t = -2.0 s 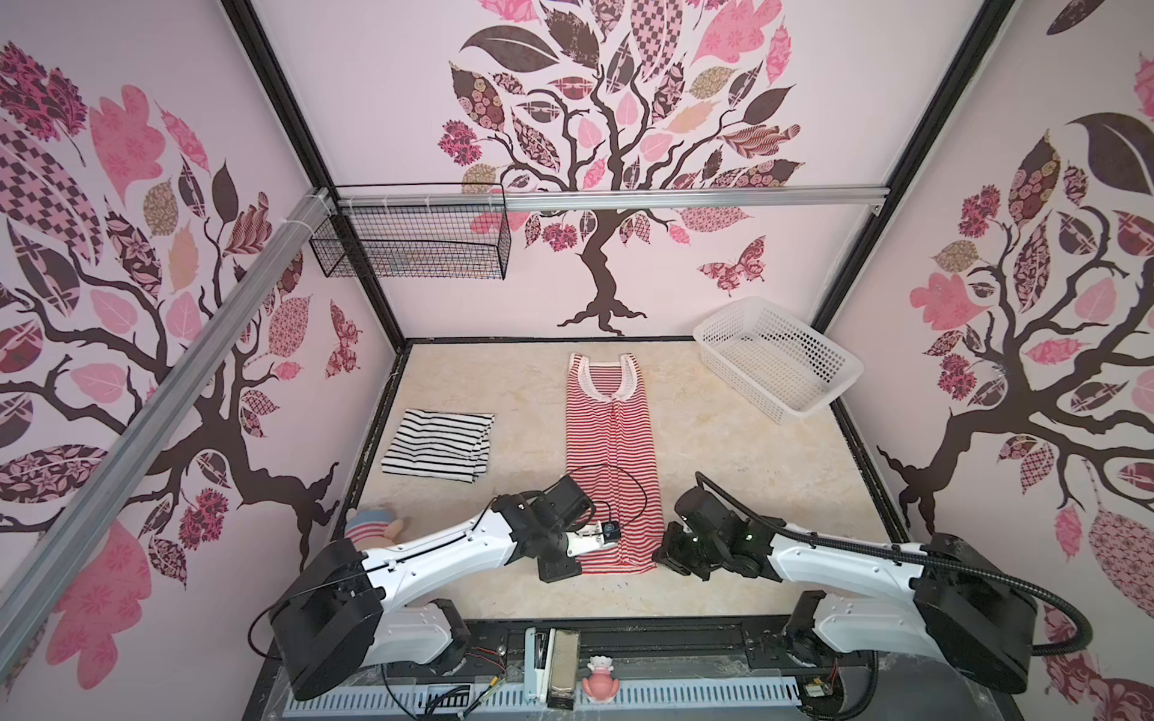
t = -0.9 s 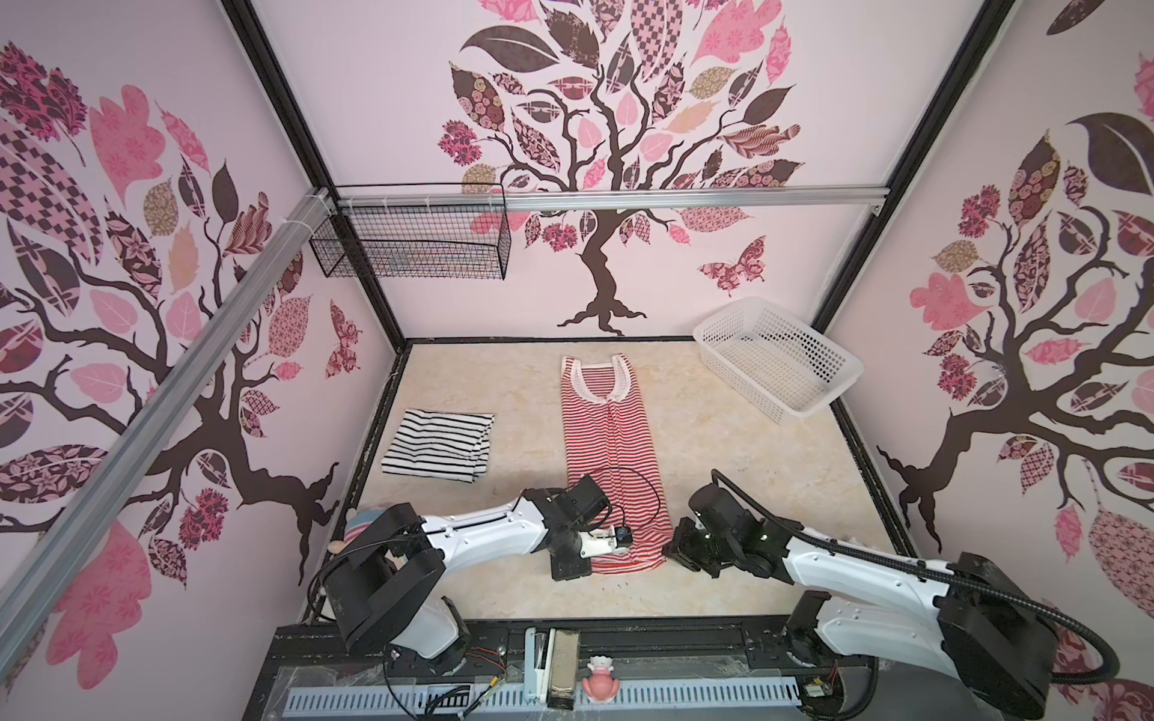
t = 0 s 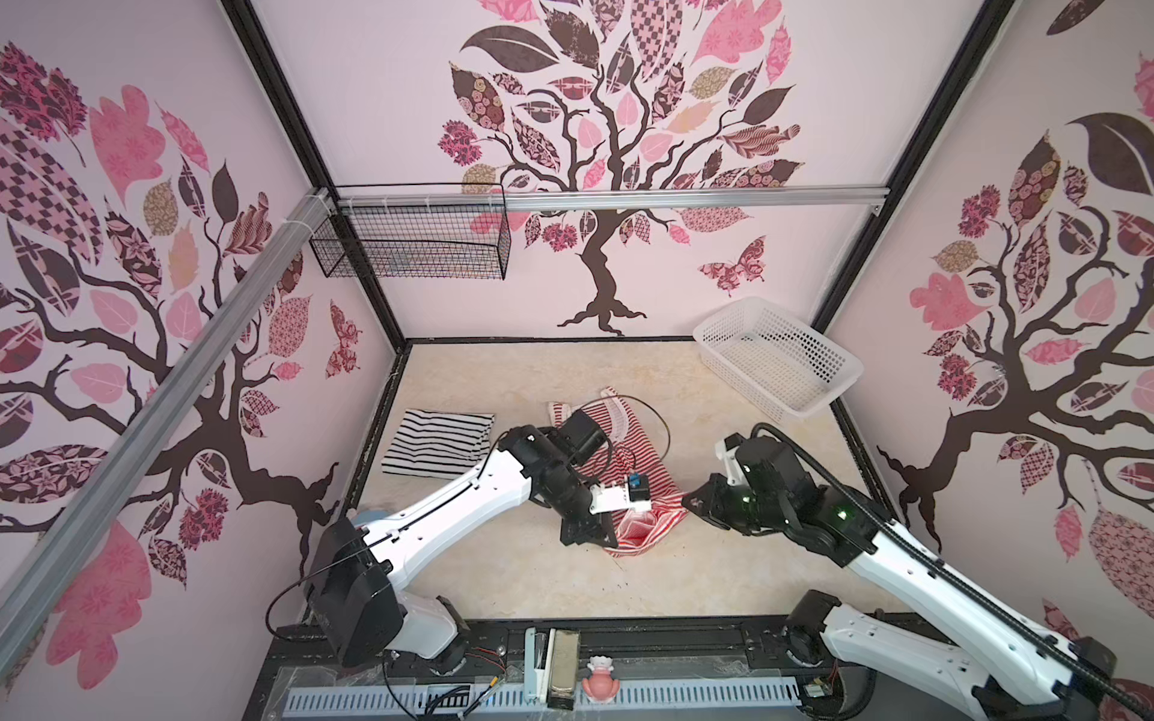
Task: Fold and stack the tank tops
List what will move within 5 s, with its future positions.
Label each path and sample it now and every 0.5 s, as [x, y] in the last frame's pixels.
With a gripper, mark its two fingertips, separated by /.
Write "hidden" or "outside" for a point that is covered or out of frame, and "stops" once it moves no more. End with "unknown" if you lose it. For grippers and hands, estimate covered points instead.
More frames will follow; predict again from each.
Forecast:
robot's left gripper: [613, 544]/[613, 546] [593, 475]/[594, 476] [581, 469]/[582, 470] [567, 433]/[574, 439] [591, 459]/[595, 464] [574, 452]/[579, 458] [561, 445]/[571, 455] [581, 485]/[589, 504] [581, 488]/[590, 507] [591, 516]/[596, 538] [591, 522]/[595, 539]
robot's right gripper: [683, 502]/[684, 502] [660, 452]/[660, 453] [641, 443]/[641, 444] [638, 428]/[648, 434] [643, 471]/[647, 473] [654, 498]/[662, 503] [657, 496]/[672, 504] [670, 507]/[688, 516] [661, 497]/[669, 504] [670, 508]/[670, 509] [671, 510]/[672, 510]

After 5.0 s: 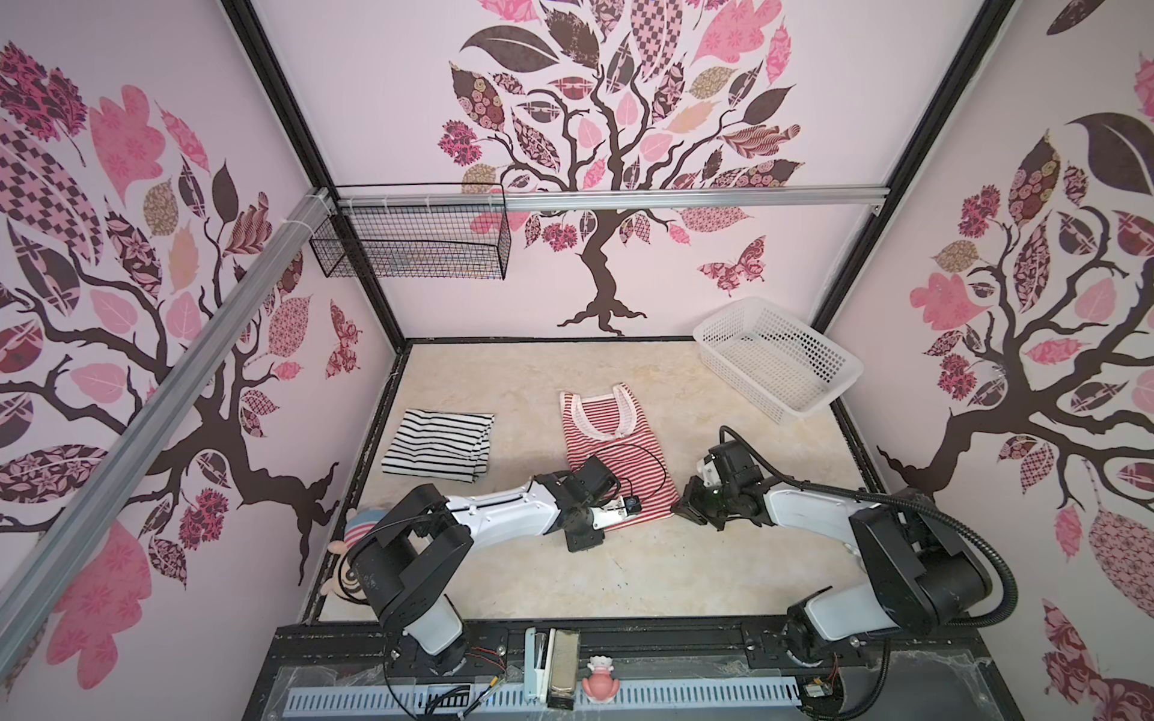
red and white striped tank top: [617, 461] [620, 465] [647, 511] [648, 506] [644, 495] stops
robot's left gripper: [591, 522]/[595, 539] [608, 529]/[608, 531] [658, 563]/[658, 565] [643, 521]/[643, 522] [606, 493]/[607, 494] [591, 503]/[594, 508] [574, 475]/[582, 483] [603, 498]/[609, 505] [583, 484]/[590, 491] [636, 432]/[643, 440] [631, 437]/[638, 444]
robot's right gripper: [671, 510]/[672, 510] [678, 503]/[678, 503] [713, 487]/[714, 487] [696, 455]/[697, 455] [657, 435]/[658, 435] [631, 425]/[644, 434] [641, 446]/[643, 447] [647, 471]/[652, 474] [654, 471]/[663, 476] [670, 466]/[677, 471] [679, 483]/[686, 487]

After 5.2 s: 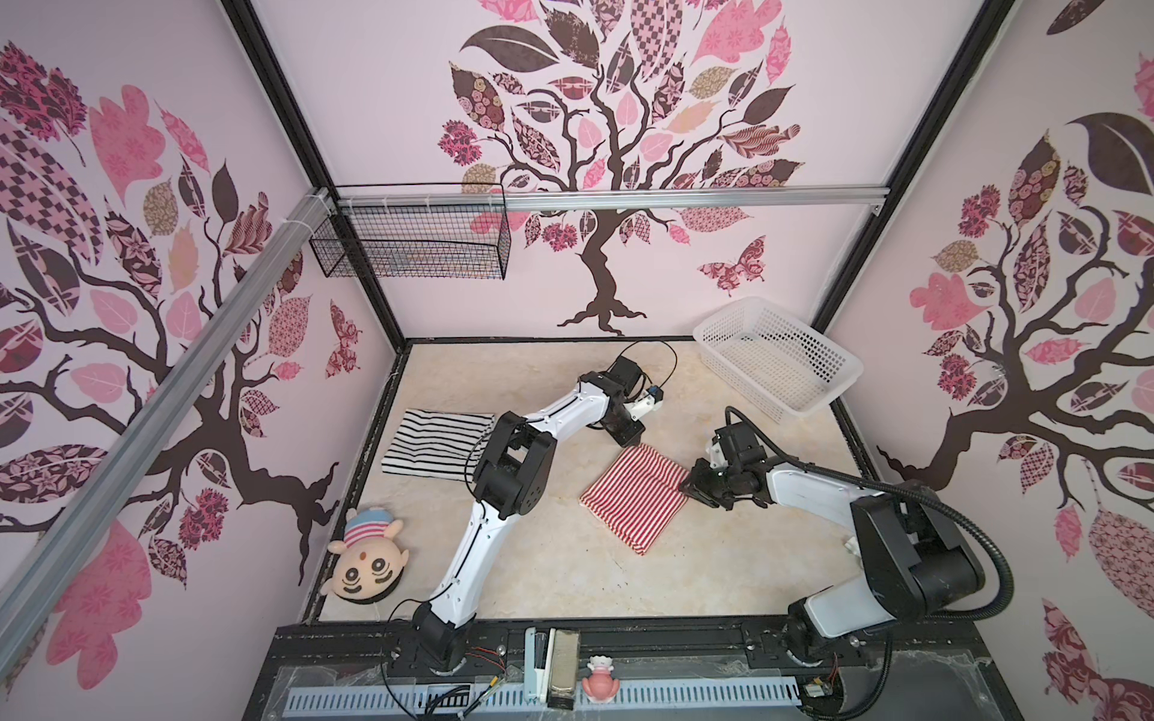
red and white striped tank top: [638, 497] [638, 496] [638, 496] [655, 494] [682, 492] [699, 504] [710, 516] [710, 516] [710, 516] [707, 517] [699, 522]
black and white striped tank top: [438, 445] [438, 445] [438, 445] [468, 449] [518, 456] [557, 454] [586, 450] stops
robot's left gripper: [627, 434]/[635, 441] [612, 425]/[620, 433] [480, 423]/[492, 428] [452, 455]/[463, 457] [519, 459]/[528, 464] [597, 458]/[606, 462] [601, 456]/[626, 469] [637, 510]/[661, 521] [647, 519]/[673, 526] stops
robot's right gripper: [678, 489]/[686, 493] [680, 481]/[693, 490] [674, 477]/[686, 485] [637, 468]/[648, 473] [674, 472]/[685, 480] [718, 503]/[730, 515] [734, 483]/[763, 504] [749, 488]/[772, 511] [740, 502]/[759, 522] [734, 527]/[750, 550] [725, 532]/[739, 556]

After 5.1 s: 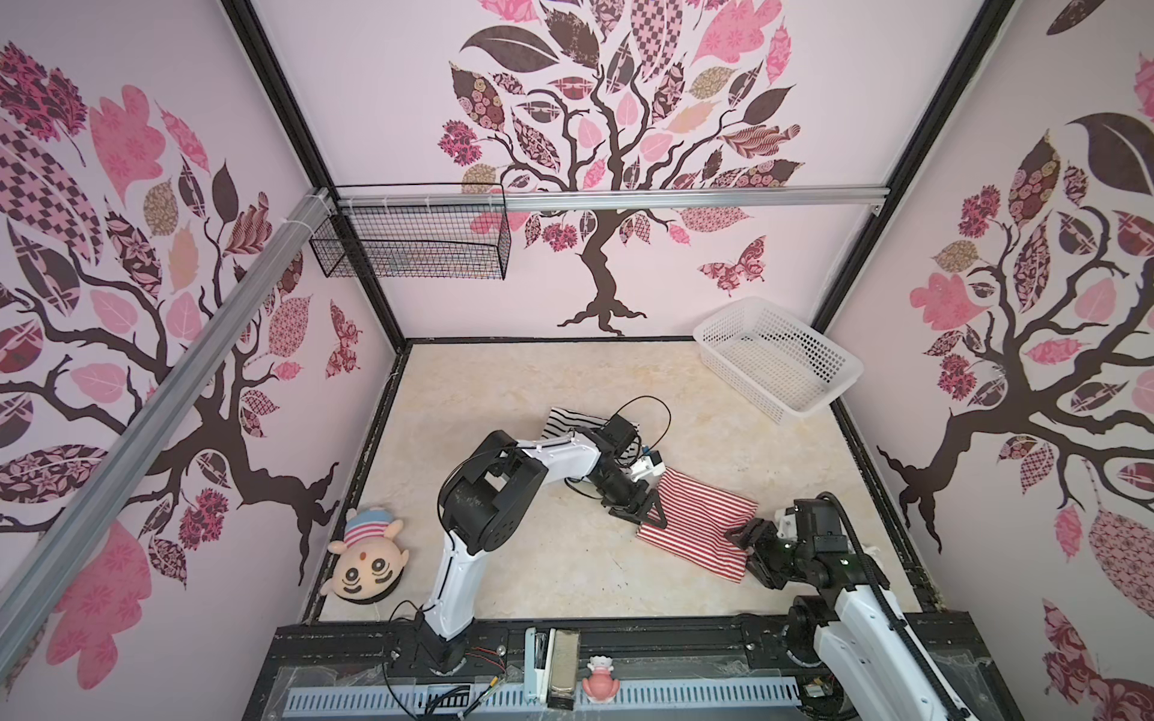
red and white striped tank top: [698, 523] [694, 523] [692, 523] [690, 523] [687, 522] [683, 511] [673, 476] [635, 436] [600, 428] [586, 433] [588, 442]
robot's left gripper: [644, 524]/[663, 526] [639, 523]/[647, 523] [629, 518]/[651, 522] [638, 530]/[654, 533] [636, 528]/[641, 528] [637, 518]/[639, 518] [635, 474]/[636, 474] [590, 432]/[592, 432] [549, 426]/[550, 426] [544, 435]/[545, 434] [543, 442]/[545, 442]
robot's right gripper: [724, 536]/[739, 560] [733, 530]/[751, 555] [733, 505]/[749, 529] [727, 499]/[741, 518] [729, 517]/[730, 519] [726, 512]/[727, 513] [719, 465]/[720, 465] [677, 427]/[677, 427] [632, 409]/[632, 410] [627, 416]/[628, 416] [630, 427]/[630, 427]

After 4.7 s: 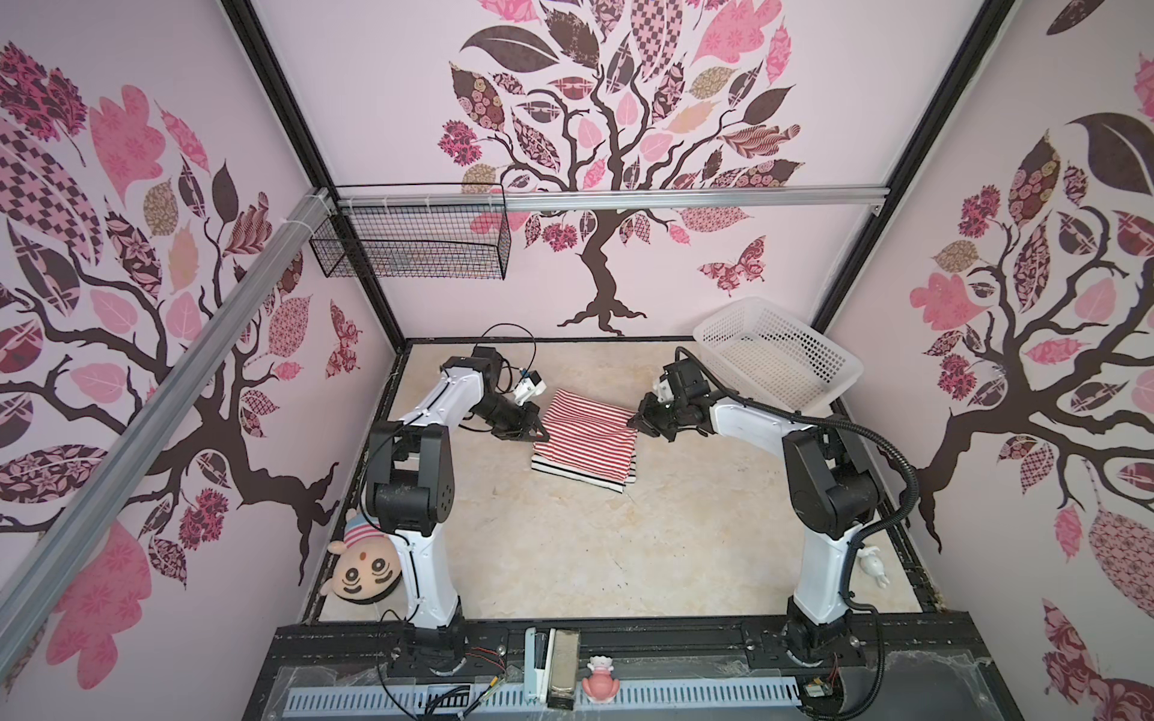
robot's left gripper: [543, 439]/[545, 439] [536, 446]/[546, 445] [529, 451]/[542, 451] [532, 414]/[546, 415] [556, 426]/[570, 428] [543, 439]/[557, 441] [547, 459]/[561, 459] [521, 440]/[542, 440] [449, 433]/[486, 427] [446, 436]/[484, 433] [456, 436]/[497, 436]
robot's right gripper: [629, 423]/[629, 424] [630, 427]/[631, 427] [626, 422]/[641, 432] [620, 421]/[624, 424] [617, 462]/[617, 462] [619, 466]/[626, 470] [650, 446]/[661, 454] [697, 419]/[728, 440] [755, 426]/[797, 444] [753, 438]/[796, 449] [742, 431]/[785, 438]

